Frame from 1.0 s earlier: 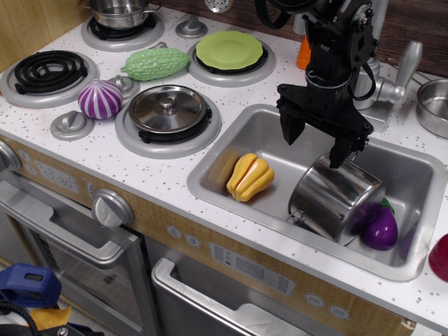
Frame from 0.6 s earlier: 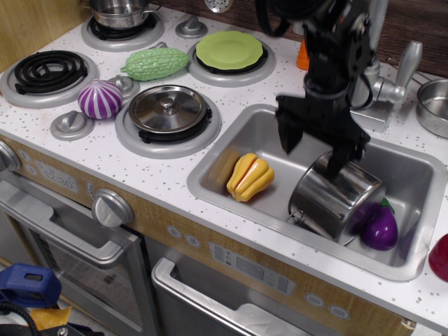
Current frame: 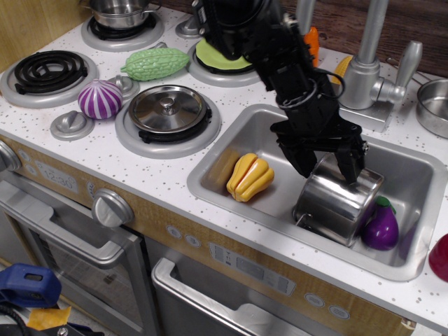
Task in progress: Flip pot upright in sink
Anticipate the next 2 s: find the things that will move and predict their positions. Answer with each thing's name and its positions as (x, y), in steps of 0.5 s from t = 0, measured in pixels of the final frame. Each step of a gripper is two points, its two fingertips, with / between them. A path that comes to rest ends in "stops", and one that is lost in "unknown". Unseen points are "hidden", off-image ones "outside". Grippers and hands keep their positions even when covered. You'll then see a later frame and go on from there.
stainless steel pot: (338, 200) (343, 200) (363, 194) (331, 189) (297, 192)
black robot gripper: (309, 176)/(352, 182) (322, 182)/(370, 184) (359, 179)/(398, 182) (355, 194)/(378, 199) (327, 201)/(345, 205)

